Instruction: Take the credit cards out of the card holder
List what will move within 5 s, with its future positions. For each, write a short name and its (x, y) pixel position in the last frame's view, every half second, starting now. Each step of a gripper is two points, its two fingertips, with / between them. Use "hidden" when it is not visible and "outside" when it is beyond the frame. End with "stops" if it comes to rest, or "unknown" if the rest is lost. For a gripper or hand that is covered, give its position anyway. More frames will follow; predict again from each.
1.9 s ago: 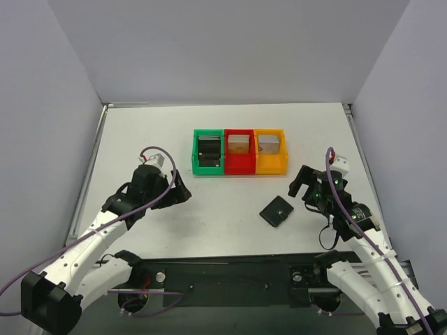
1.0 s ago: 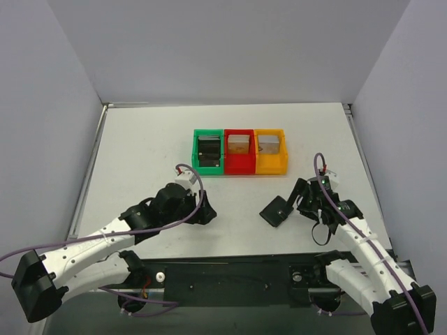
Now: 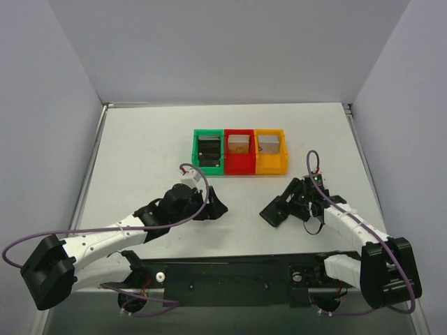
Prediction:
black card holder: (277, 211) (259, 215) (248, 218) (248, 218) (246, 218) (245, 218) (244, 220) (242, 221) (240, 221) (238, 217) (232, 214)
robot's left gripper: (210, 208)/(226, 208) (205, 213)/(221, 213) (210, 221)/(226, 219) (222, 222)/(235, 219) (228, 219)/(237, 217) (230, 218)/(238, 216) (225, 216)/(235, 213) (225, 217)/(235, 214) (218, 213)/(229, 208) (218, 210)/(227, 207) (224, 214)/(231, 213)
robot's right gripper: (277, 201)/(292, 213) (255, 202)/(270, 207) (243, 207)/(262, 213) (253, 217)/(268, 222) (248, 216)/(256, 219) (249, 218)/(255, 220) (251, 221)/(253, 222) (249, 224)/(253, 225) (248, 222)/(250, 223) (246, 218)/(248, 219) (241, 215)/(242, 215)

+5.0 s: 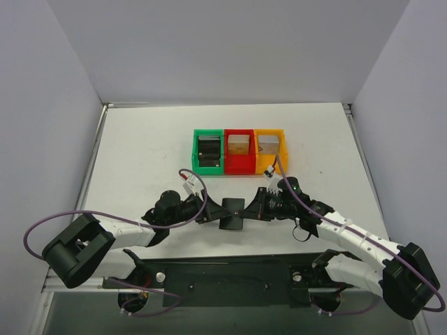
black card holder: (232, 214) (231, 212) (230, 207) (230, 202) (228, 203) (227, 203) (226, 203) (224, 204) (223, 202) stops
robot's left gripper: (224, 214)/(231, 212) (227, 212)/(228, 211) (227, 201)/(228, 201) (224, 202)/(225, 202) (223, 202)/(223, 202) (223, 202)/(224, 203) (222, 203)/(222, 203) (221, 203)/(222, 203) (220, 203)/(220, 203) (218, 200)/(218, 200) (217, 200)/(218, 200)
robot's right gripper: (240, 215)/(242, 215) (240, 215)/(242, 215) (241, 205)/(254, 204) (238, 200)/(251, 200) (233, 200)/(246, 199) (229, 203)/(242, 202) (228, 203)/(238, 203) (228, 203)/(232, 203) (227, 203)/(230, 203) (236, 205)/(238, 204) (230, 203)/(244, 202)

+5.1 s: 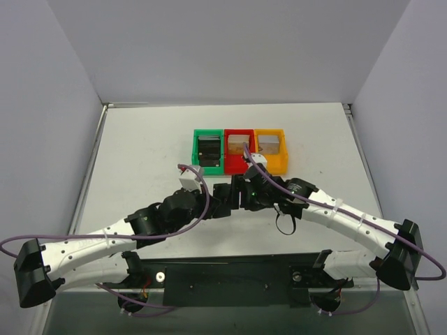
black card holder: (221, 201) (223, 202) (221, 203) (219, 204) (218, 204) (220, 202) (219, 200) (220, 200) (223, 197) (228, 199) (231, 201)
robot's right gripper: (228, 203)/(243, 202) (226, 202)/(241, 201) (226, 202)/(235, 202) (225, 202)/(229, 202) (226, 202)/(228, 202) (227, 201)/(229, 200) (240, 202)/(242, 202) (242, 200)/(258, 199) (237, 199)/(250, 197) (243, 199)/(254, 197) (241, 199)/(250, 196)

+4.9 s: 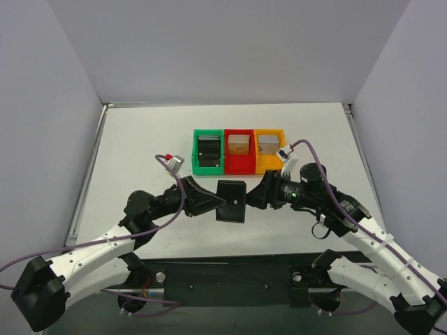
black card holder: (231, 201) (229, 202) (230, 201) (230, 200) (229, 200) (232, 201) (237, 198) (240, 200) (241, 200) (237, 198) (236, 197)
robot's right gripper: (242, 199)/(252, 196) (242, 198)/(249, 195) (243, 199)/(247, 194) (244, 199)/(247, 195) (242, 198)/(245, 195) (239, 197)/(240, 195) (242, 196)/(244, 196) (249, 195)/(252, 194) (251, 195)/(253, 194) (249, 192)/(251, 192) (250, 191)/(252, 191)

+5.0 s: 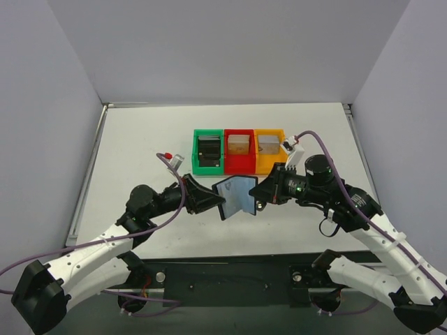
black card holder: (235, 197) (237, 198) (238, 199) (242, 201) (243, 206) (240, 213) (241, 218) (242, 226) (239, 225) stops
robot's left gripper: (225, 196)/(225, 198) (225, 198)/(225, 198) (225, 197)/(225, 197) (225, 200)/(225, 200) (225, 201)/(225, 203) (225, 207)/(225, 208) (224, 210)/(225, 210) (220, 220)/(222, 219) (214, 211)/(219, 211) (216, 220)/(223, 219) (219, 212)/(226, 213)
robot's right gripper: (250, 191)/(252, 191) (245, 192)/(256, 190) (241, 197)/(256, 192) (251, 195)/(254, 194) (250, 201)/(252, 201) (246, 209)/(248, 209) (248, 216)/(250, 216) (249, 228)/(251, 228) (247, 223)/(249, 224) (244, 221)/(247, 222) (255, 214)/(267, 215)

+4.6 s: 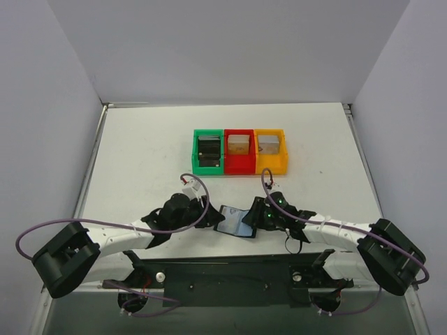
robot's left gripper: (217, 217)/(224, 217) (219, 211)/(226, 212) (220, 212)/(226, 213) (216, 216)/(222, 216) (208, 217)/(215, 217) (204, 217)/(211, 217) (204, 219)/(211, 218) (205, 216)/(211, 216) (208, 213)/(215, 213) (215, 217)/(221, 217) (220, 215)/(225, 215)
robot's right gripper: (244, 220)/(251, 221) (254, 208)/(262, 209) (246, 226)/(252, 226) (245, 223)/(250, 222) (243, 218)/(249, 217) (243, 209)/(253, 209) (253, 222)/(265, 222) (252, 219)/(260, 219) (252, 209)/(265, 208) (232, 215)/(240, 215) (233, 218)/(238, 218)

